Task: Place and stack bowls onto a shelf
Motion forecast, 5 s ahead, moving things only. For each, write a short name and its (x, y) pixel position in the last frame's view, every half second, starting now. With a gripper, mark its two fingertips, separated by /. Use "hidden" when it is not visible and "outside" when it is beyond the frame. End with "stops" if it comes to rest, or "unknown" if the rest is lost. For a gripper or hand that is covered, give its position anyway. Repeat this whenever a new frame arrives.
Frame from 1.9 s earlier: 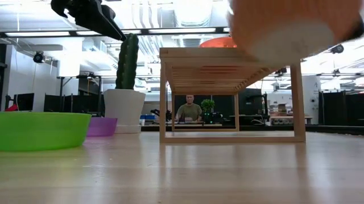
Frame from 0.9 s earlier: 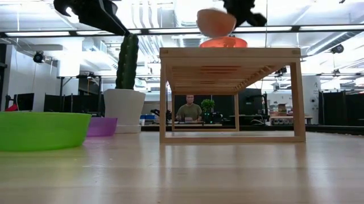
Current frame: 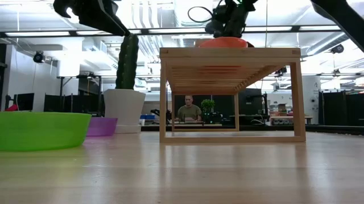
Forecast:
robot's left gripper: (128, 34)/(123, 34) (129, 34)/(124, 34) (129, 33)/(124, 33) (129, 34)/(124, 33) (131, 30)/(127, 30) (149, 12)/(148, 12) (152, 26)/(153, 26) (153, 26)/(153, 26) (159, 20)/(160, 19) (184, 31)/(184, 31) (193, 47)/(193, 47)
robot's right gripper: (222, 58)/(222, 58) (223, 60)/(223, 60) (223, 61)/(223, 61) (221, 63)/(223, 63) (221, 57)/(224, 59) (215, 39)/(215, 39) (218, 47)/(218, 47) (219, 51)/(219, 51) (217, 37)/(217, 37) (219, 44)/(219, 44) (221, 51)/(221, 51)

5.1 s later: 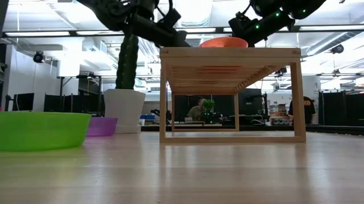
robot's left gripper: (193, 49)/(193, 49) (192, 52)/(192, 52) (192, 53)/(192, 53) (177, 20)/(177, 20) (164, 15)/(164, 15) (164, 17)/(164, 17) (169, 13)/(169, 13) (189, 39)/(189, 39) (193, 52)/(193, 52) (192, 53)/(192, 53) (190, 49)/(190, 49)
robot's right gripper: (221, 51)/(221, 51) (221, 51)/(221, 51) (221, 51)/(221, 51) (229, 28)/(229, 28) (230, 21)/(230, 21) (226, 52)/(226, 52) (227, 46)/(227, 46) (221, 49)/(221, 49) (220, 53)/(220, 53) (220, 53)/(220, 53) (221, 50)/(221, 50)

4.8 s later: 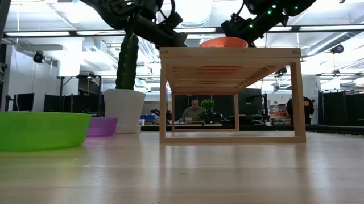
black ceramic bowl: hidden hidden hidden hidden hidden hidden hidden hidden hidden (285, 2) (220, 5)
robot's left gripper: (192, 53)/(192, 53) (177, 33)/(177, 33) (151, 2)/(151, 2) outside (143, 2)/(143, 2) outside outside outside outside outside (150, 8)/(150, 8)
robot's right gripper: (220, 53)/(220, 53) (227, 30)/(227, 30) outside (291, 12)/(291, 12) outside outside outside outside outside outside outside

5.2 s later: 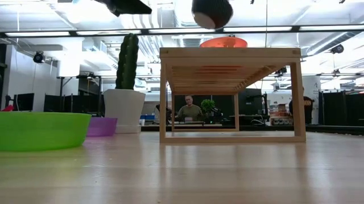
black ceramic bowl: (212, 12) (213, 37) (209, 47) hidden hidden hidden hidden hidden (209, 49) stops
robot's left gripper: (150, 12)/(150, 12) (151, 19)/(151, 19) (150, 25)/(150, 25) (150, 25)/(150, 25) (151, 24)/(151, 24) (164, 31)/(164, 31) (175, 40)/(175, 40) (176, 41)/(176, 41) (180, 33)/(180, 33) (184, 16)/(184, 16) (200, 37)/(200, 37)
robot's right gripper: outside (220, 33)/(220, 33) (219, 44)/(219, 44) (220, 46)/(219, 46) (219, 45)/(218, 45) (217, 43)/(217, 43) (216, 42)/(216, 42) (216, 42)/(215, 42) (218, 36)/(217, 36) (209, 9)/(209, 10) (217, 25)/(217, 25)

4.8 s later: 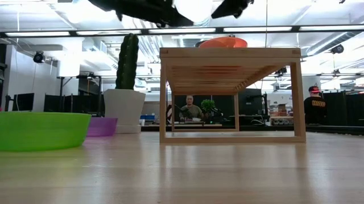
robot's left gripper: (193, 24)/(193, 24) (202, 45)/(202, 45) (199, 40)/(199, 40) (193, 48)/(193, 48) (192, 52)/(192, 52) (196, 51)/(196, 51) (194, 53)/(194, 53) (192, 40)/(192, 40) (195, 42)/(195, 42) stops
robot's right gripper: (213, 16)/(213, 16) (219, 33)/(219, 33) (223, 43)/(223, 43) (224, 49)/(224, 49) (223, 48)/(223, 48) (223, 49)/(223, 49) (224, 49)/(224, 49) (225, 44)/(225, 44) (222, 55)/(222, 55) stops

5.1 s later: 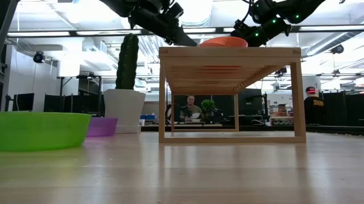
orange plastic bowl: (224, 45) (224, 45) (224, 45) (224, 45) (223, 44) (214, 41) stops
wooden shelf: (232, 95) (232, 95) (232, 95) (232, 95) (231, 95) (220, 93) (215, 93) stops
robot's left gripper: (196, 44)/(196, 44) (197, 47)/(197, 47) (200, 45)/(200, 45) (200, 43)/(200, 43) (195, 42)/(195, 42) (190, 37)/(190, 37) (183, 26)/(183, 26) (184, 38)/(184, 38) (183, 41)/(183, 41) (187, 39)/(187, 39) (190, 49)/(190, 49)
robot's right gripper: (223, 57)/(223, 57) (223, 57)/(223, 57) (223, 58)/(223, 58) (224, 55)/(224, 55) (226, 49)/(226, 49) (223, 41)/(223, 41) (224, 39)/(224, 40) (223, 28)/(223, 28) (227, 26)/(228, 27) (222, 32)/(225, 35) (220, 38)/(223, 41)

